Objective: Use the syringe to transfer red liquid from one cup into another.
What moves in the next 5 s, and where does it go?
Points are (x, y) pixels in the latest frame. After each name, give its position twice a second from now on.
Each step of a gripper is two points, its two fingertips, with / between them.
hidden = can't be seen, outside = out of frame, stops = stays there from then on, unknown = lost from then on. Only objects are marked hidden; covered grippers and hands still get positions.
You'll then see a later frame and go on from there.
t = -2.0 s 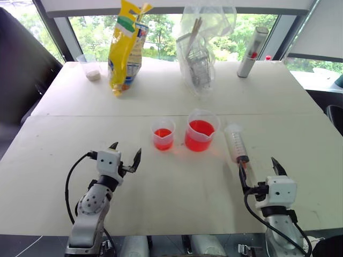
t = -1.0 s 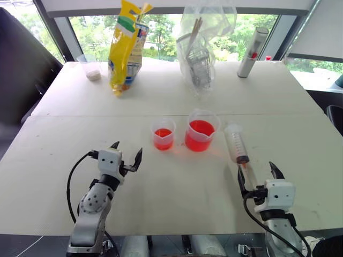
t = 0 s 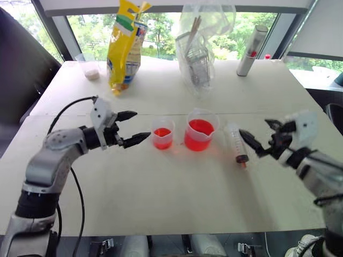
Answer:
clear plastic syringe: (237, 144) (237, 144) (240, 145) (249, 138) (243, 122) (223, 111) (207, 104) (203, 110) (202, 112) (204, 110) (204, 109)
left gripper: (137, 113)/(151, 133) (150, 111)/(156, 134) (151, 110)/(159, 134) (149, 95)/(160, 119) (160, 81)/(169, 106) (176, 69)/(183, 95) (191, 60)/(198, 86) (205, 65)/(211, 88) (205, 82)/(210, 89) (207, 77)/(211, 84) (206, 75)/(211, 82)
right gripper: (238, 129)/(264, 119) (229, 133)/(244, 127) (226, 147)/(234, 141) (239, 141)/(244, 136) (232, 124)/(241, 121) (212, 114)/(224, 110) (196, 108)/(211, 102) (193, 116)/(207, 109) (192, 118)/(206, 112) (194, 116)/(208, 110) (195, 117)/(208, 110)

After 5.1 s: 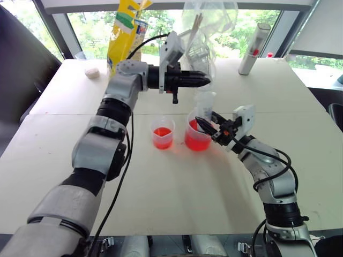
clear plastic syringe: (204, 109) (204, 108) (202, 106) (200, 104) (200, 104) (189, 94) (174, 95) (161, 96) (161, 100) (161, 104) (158, 100)
left gripper: (206, 74)/(211, 81) (208, 71)/(211, 79) (200, 61)/(205, 74) (177, 50)/(186, 71) (149, 56)/(157, 77) (149, 57)/(157, 75) (153, 54)/(160, 71) (156, 54)/(162, 66) (158, 65)/(162, 70) (158, 72)/(162, 78) (156, 70)/(164, 81)
right gripper: (195, 117)/(208, 110) (195, 117)/(208, 110) (193, 114)/(207, 108) (191, 112)/(205, 105) (191, 112)/(205, 105) (180, 104)/(193, 96) (165, 105)/(179, 97) (153, 105)/(167, 98) (152, 108)/(165, 101) (152, 111)/(165, 103) (149, 106)/(163, 98)

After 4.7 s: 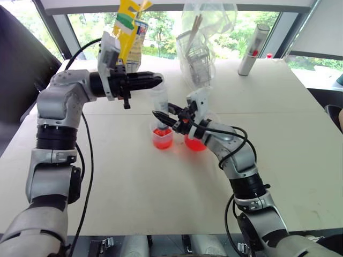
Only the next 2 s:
clear plastic syringe: (161, 105) (157, 96) (163, 96) (199, 113) (235, 130)
left gripper: (159, 74)/(163, 80) (155, 68)/(164, 81) (144, 74)/(156, 90) (145, 92)/(154, 110) (145, 110)/(153, 130)
right gripper: (152, 111)/(165, 103) (147, 103)/(161, 94) (154, 102)/(168, 94) (190, 116)/(201, 110) (226, 130)/(234, 126)

